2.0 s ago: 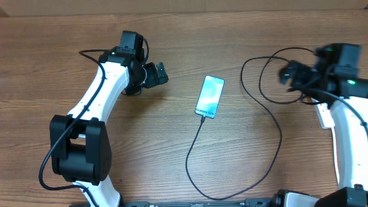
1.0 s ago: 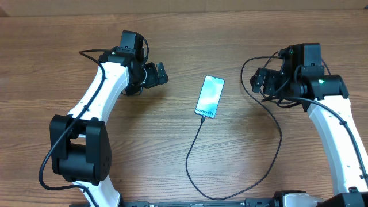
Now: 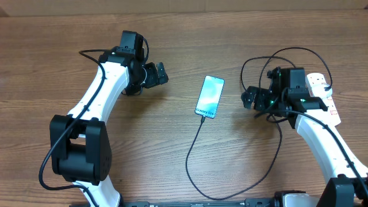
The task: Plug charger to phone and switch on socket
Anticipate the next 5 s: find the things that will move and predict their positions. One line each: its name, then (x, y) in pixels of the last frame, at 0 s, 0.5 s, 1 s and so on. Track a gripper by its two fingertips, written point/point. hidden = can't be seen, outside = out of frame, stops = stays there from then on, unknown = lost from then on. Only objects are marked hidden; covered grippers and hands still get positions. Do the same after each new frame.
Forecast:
robot's right gripper: (243, 97)/(268, 102) (242, 106)/(266, 110) (242, 113)/(266, 115) (243, 116)/(267, 117) (243, 122)/(267, 123) (243, 125)/(267, 125) (244, 126)/(267, 126) (245, 127)/(269, 127) (247, 127)/(271, 126) (249, 123)/(273, 122) (254, 119)/(280, 115)

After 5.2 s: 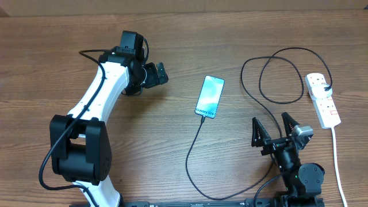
robot's left gripper: (141, 88)/(165, 79) (141, 88)/(165, 79) (141, 88)/(165, 79) (141, 88)/(165, 79) (141, 88)/(165, 79) (141, 88)/(165, 79) (141, 88)/(165, 79) (143, 85)/(168, 76) (129, 87)/(159, 80) (140, 102)/(168, 98) (146, 113)/(172, 108)

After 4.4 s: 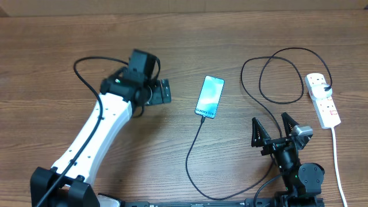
robot's left gripper: (137, 98)/(166, 93) (147, 111)/(172, 106) (133, 114)/(161, 109) (129, 108)/(155, 103) (118, 118)/(143, 110) (117, 129)/(140, 121) (116, 133)/(140, 126) (115, 140)/(139, 132) (108, 130)/(133, 124) (105, 124)/(132, 121) (104, 123)/(132, 120)

